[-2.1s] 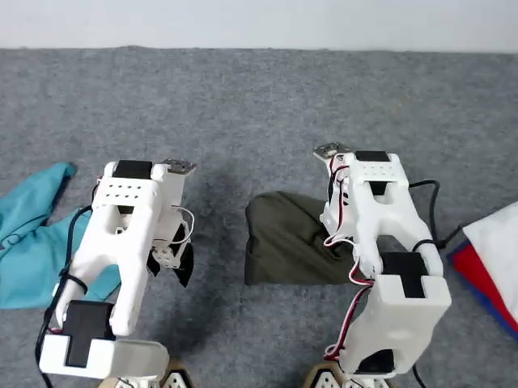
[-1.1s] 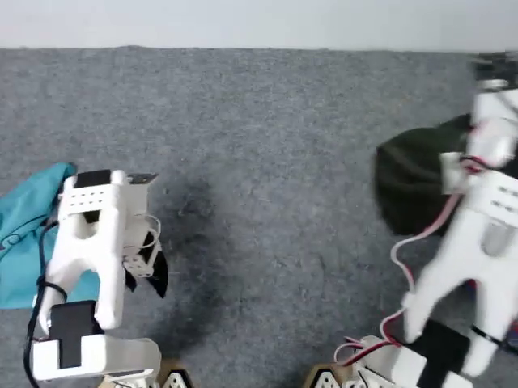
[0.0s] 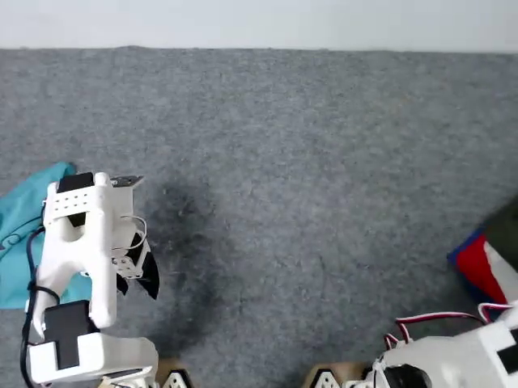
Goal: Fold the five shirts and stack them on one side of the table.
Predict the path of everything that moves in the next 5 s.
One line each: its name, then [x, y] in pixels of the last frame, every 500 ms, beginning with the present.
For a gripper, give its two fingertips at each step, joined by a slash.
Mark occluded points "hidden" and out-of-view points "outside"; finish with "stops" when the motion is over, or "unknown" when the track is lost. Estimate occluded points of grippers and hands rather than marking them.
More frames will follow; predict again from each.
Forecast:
teal printed T-shirt: [55, 246] [55, 246] [55, 246] [55, 246] [55, 246] [54, 249] [70, 249] [176, 250] [228, 251] stops
left gripper: [155, 300]/[125, 295] [155, 300]/[125, 295] [83, 271]/[57, 279] outside outside outside [86, 192]/[79, 196] [190, 217]/[183, 222] [236, 219]/[210, 228] [118, 254]/[87, 262] [50, 302]/[25, 318]
right gripper: outside outside [379, 174]/[405, 171] [374, 214]/[401, 211] [381, 232]/[408, 230] [384, 233]/[410, 231] [377, 260]/[418, 253] [376, 265]/[419, 258] [363, 260]/[402, 254] [269, 264]/[301, 248] [207, 278]/[235, 260]

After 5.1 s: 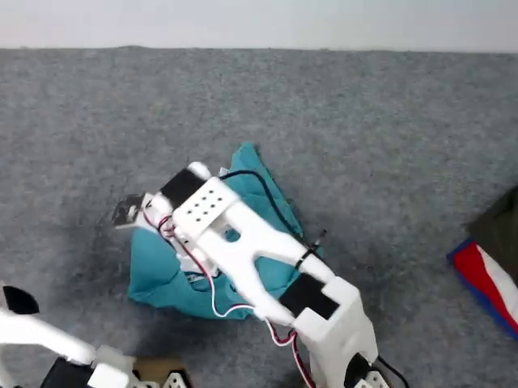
teal printed T-shirt: [228, 251] [254, 256] [280, 262] [303, 268] [311, 273] [314, 275] [314, 275] [311, 278] [300, 272] [299, 229] [341, 198]
left gripper: [40, 312]/[16, 330] [46, 315]/[22, 333] [52, 319]/[28, 336] [58, 321]/[33, 338] [60, 319]/[35, 337] [68, 322]/[40, 340] [77, 327]/[47, 344] [78, 327]/[47, 344] [73, 327]/[47, 343] [58, 327]/[47, 339] [56, 327]/[47, 338]
right gripper: [197, 281]/[225, 264] [263, 280]/[284, 268] [330, 278]/[343, 272] [379, 276]/[388, 273] [357, 272]/[377, 266] [316, 283]/[340, 270] [274, 302]/[295, 285] [269, 308]/[279, 302] [246, 278]/[254, 273] [270, 185]/[276, 182] [368, 136]/[380, 136]

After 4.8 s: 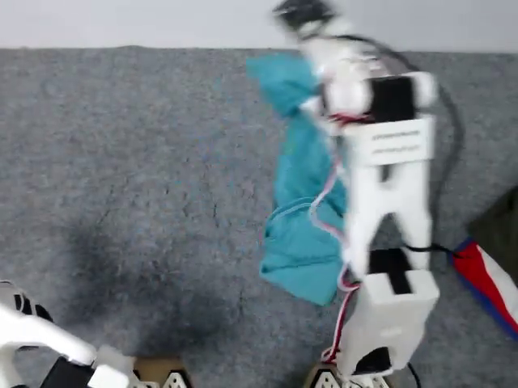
teal printed T-shirt: [314, 194] [382, 204] [382, 204] [382, 204] [382, 204] [382, 205] [380, 209] [378, 213] [386, 228] [388, 236] [388, 237]
left gripper: [55, 327]/[46, 338] [58, 327]/[48, 339] [58, 327]/[48, 339] [65, 326]/[55, 335] [94, 310]/[84, 314] [175, 242]/[165, 243] [182, 231]/[172, 232] [174, 235]/[164, 236] [213, 233]/[203, 233] [280, 213]/[271, 210] [294, 213]/[285, 211]
right gripper: [328, 121]/[335, 119] [428, 158]/[448, 162] [348, 203]/[375, 199] [337, 227]/[363, 222] [367, 248]/[395, 244] [388, 244]/[415, 247] [376, 253]/[392, 253] [369, 253]/[377, 252] [460, 260]/[467, 263] [479, 259]/[494, 264] [478, 260]/[494, 265]

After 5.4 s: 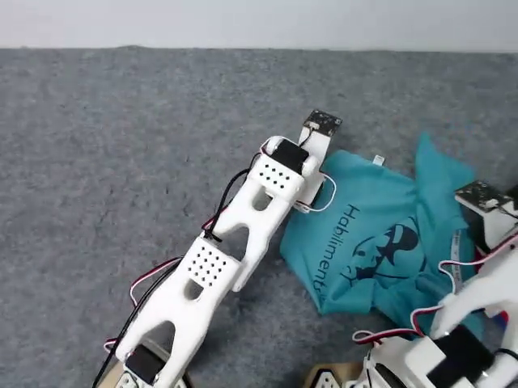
teal printed T-shirt: [388, 238] [388, 238] [388, 238] [387, 237] [306, 218] [273, 213] [255, 210] [255, 210] [255, 210] [255, 213] [256, 217]
left gripper: [304, 213]/[295, 211] [308, 192]/[297, 190] [321, 229]/[297, 220] [301, 226]/[295, 222] [189, 164]/[182, 164] [149, 149]/[130, 152] [131, 169]/[102, 173] [139, 227]/[107, 231] [147, 259]/[116, 263] [165, 273]/[133, 272] [194, 284]/[165, 276]
right gripper: [478, 261]/[494, 267] [478, 261]/[494, 267] [478, 261]/[494, 267] [478, 261]/[494, 267] [478, 261]/[494, 267] [448, 272]/[469, 277] [383, 270]/[408, 268] [316, 264]/[338, 254] [320, 278]/[333, 271] [328, 303]/[335, 300] [339, 329]/[347, 327]

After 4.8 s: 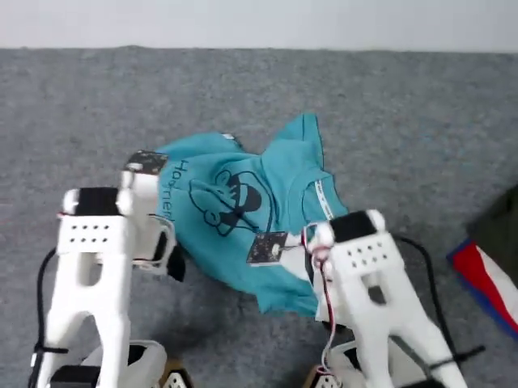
teal printed T-shirt: [255, 217] [258, 218] [261, 219] [264, 215] [264, 215] [264, 215] [270, 217] [264, 218] [249, 225] [244, 229] [242, 229]
left gripper: [182, 281]/[151, 276] [205, 284]/[180, 275] [226, 286]/[208, 272] [254, 225]/[239, 218] [207, 181]/[188, 179] [196, 216]/[166, 214] [204, 210]/[196, 208] [178, 206]/[172, 205] [149, 238]/[139, 237] [150, 257]/[125, 253] [88, 259]/[57, 270]
right gripper: [333, 331]/[340, 327] [348, 326]/[356, 325] [364, 321]/[373, 322] [368, 319]/[377, 321] [368, 319]/[377, 321] [361, 321]/[372, 322] [361, 321]/[372, 323] [361, 321]/[372, 323] [361, 321]/[372, 323] [359, 312]/[371, 313] [339, 243]/[360, 239]

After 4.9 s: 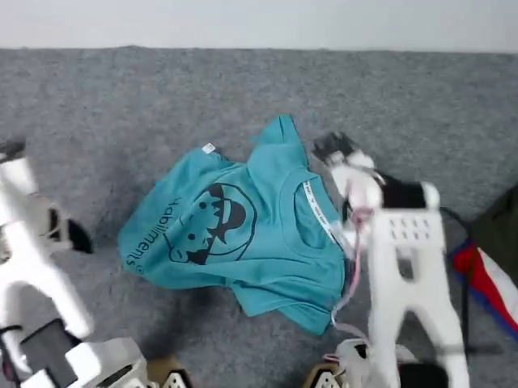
teal printed T-shirt: [242, 229] [242, 229] [242, 229] [242, 229] [242, 229] [242, 229] [242, 229] [242, 229] [247, 228] [280, 229] [308, 233]
left gripper: [92, 253]/[61, 262] [73, 284]/[43, 300] [72, 289]/[42, 305] [76, 291]/[42, 308] [84, 299]/[43, 317] [90, 304]/[44, 323] [91, 304]/[44, 323] [91, 304]/[44, 323] [98, 310]/[49, 326] stops
right gripper: [348, 255]/[368, 252] [303, 192]/[328, 184] [299, 174]/[324, 167] [314, 177]/[339, 171] [333, 191]/[358, 186] [360, 203]/[384, 200] [309, 201]/[333, 194] [302, 208]/[314, 204] [335, 206]/[343, 204] [389, 215]/[396, 216] [419, 224]/[427, 226]

